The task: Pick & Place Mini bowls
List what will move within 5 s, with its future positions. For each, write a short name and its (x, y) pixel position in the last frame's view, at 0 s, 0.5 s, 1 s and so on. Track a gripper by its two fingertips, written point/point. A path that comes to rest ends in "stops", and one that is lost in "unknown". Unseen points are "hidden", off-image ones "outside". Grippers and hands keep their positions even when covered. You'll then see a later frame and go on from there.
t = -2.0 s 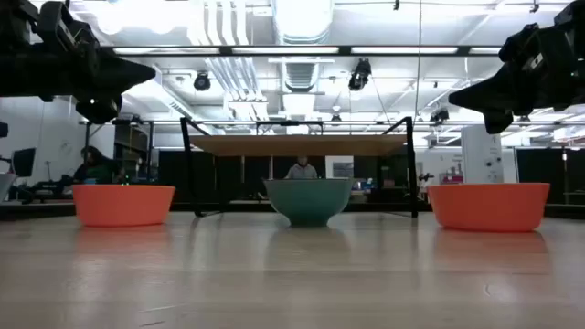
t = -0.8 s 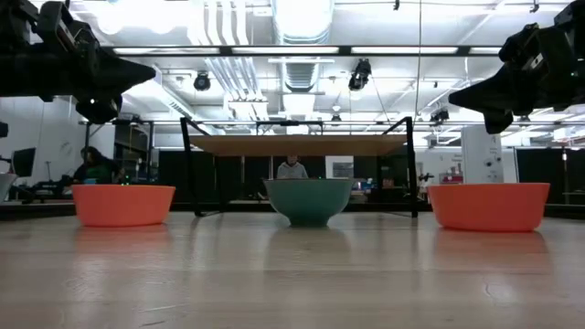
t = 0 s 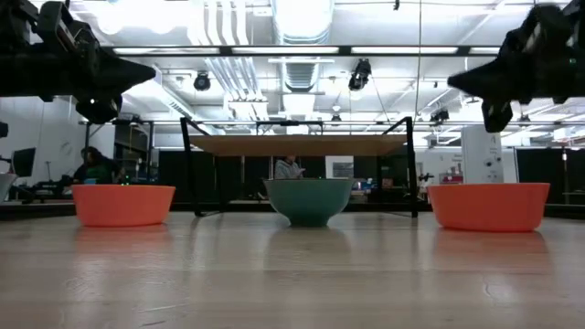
teal bowl: hidden hidden hidden hidden hidden hidden hidden hidden (576, 76) (483, 77) (390, 77)
robot's right gripper: (447, 79)/(447, 79) (447, 65)/(447, 65) (506, 56)/(507, 60) (575, 77)/(574, 93) outside outside outside outside outside (450, 31)/(450, 31) (378, 67)/(378, 67)

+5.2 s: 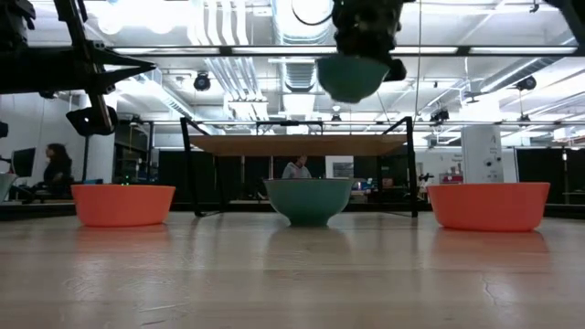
teal bowl: (353, 78) (352, 102) (351, 122) stops
robot's right gripper: (363, 86)/(364, 86) (363, 122)/(363, 122) (366, 123)/(366, 123) (369, 125)/(369, 126) (370, 128)/(370, 128) (371, 129)/(372, 129) (369, 121)/(376, 126) (368, 90)/(374, 96) (353, 48)/(352, 56) (328, 45)/(324, 55) (339, 101)/(330, 108)

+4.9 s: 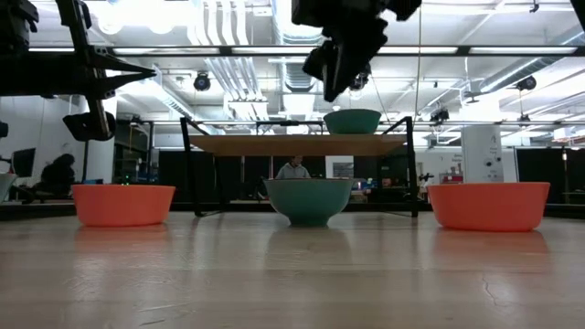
teal bowl: (308, 201) (308, 201) (308, 201) (308, 200) (309, 199) (309, 198) (298, 164) (287, 103) (303, 90) (326, 91) (349, 91)
robot's right gripper: (339, 90)/(330, 98) (336, 123)/(327, 129) (335, 153)/(325, 156) (337, 175)/(330, 176) (328, 191)/(322, 191) (322, 193)/(321, 193) (302, 143)/(302, 143) (291, 79)/(291, 79) (302, 38)/(302, 38) (337, 60)/(337, 60) (340, 84)/(340, 84)

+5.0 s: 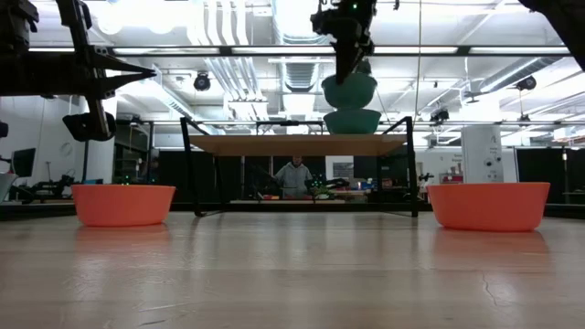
teal bowl: (349, 91) (351, 101) (352, 110) (353, 115) stops
robot's left gripper: (153, 77)/(153, 77) (153, 77)/(153, 77) (153, 77)/(153, 77) (153, 77)/(153, 77) (153, 77)/(153, 77) (153, 77)/(153, 77) (153, 77)/(153, 77) (153, 77)/(153, 77) (151, 68)/(150, 53) (128, 75)/(129, 56) (100, 98)/(98, 81)
robot's right gripper: (340, 84)/(340, 84) (342, 105)/(342, 105) (342, 108)/(342, 108) (339, 105)/(341, 105) (339, 97)/(342, 97) (340, 103)/(344, 103) (339, 105)/(343, 105) (338, 97)/(341, 97) (331, 79)/(335, 79) (316, 49)/(319, 52) (306, 25)/(309, 29)

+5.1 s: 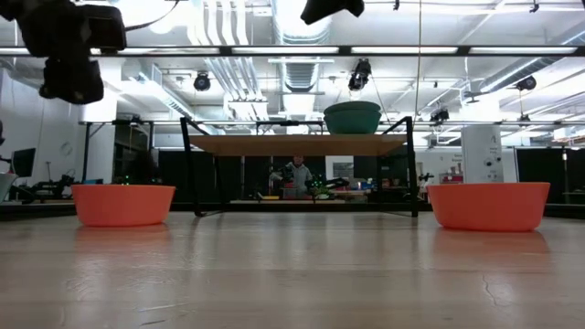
teal bowl: (0, 192) (0, 192) (0, 192) (0, 192) (0, 190) (6, 170) (40, 96) (118, 10) (185, 0) (218, 0) (229, 0)
robot's left gripper: (94, 101)/(89, 85) (34, 142)/(17, 131) (26, 161)/(5, 155) (20, 178)/outside outside outside (65, 112)/(65, 112) (111, 37)/(111, 37) (164, 3)/(165, 2) outside outside
robot's right gripper: (304, 19)/(307, 23) (298, 6)/(301, 11) outside/(295, 4) outside outside outside outside outside outside outside outside

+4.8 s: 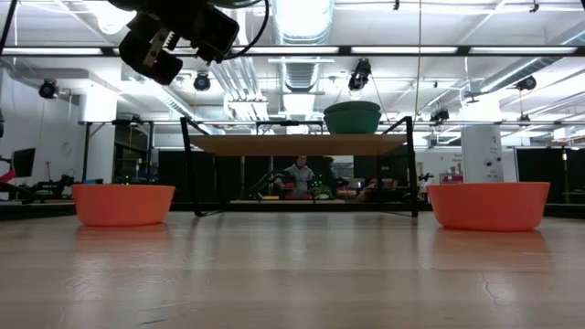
teal bowl: (227, 0) (232, 0) (250, 11) (268, 22) (287, 34) (308, 48) (329, 62) (351, 77) (354, 92) (351, 107) (352, 107)
robot's left gripper: outside outside outside (257, 9)/outside outside outside outside outside stops
robot's right gripper: outside outside outside outside (304, 5)/(304, 5) (304, 54)/(304, 54) (318, 52)/(318, 52) (339, 71)/(339, 71) (336, 90)/(336, 90) (335, 105)/(335, 105) (337, 101)/(339, 102)

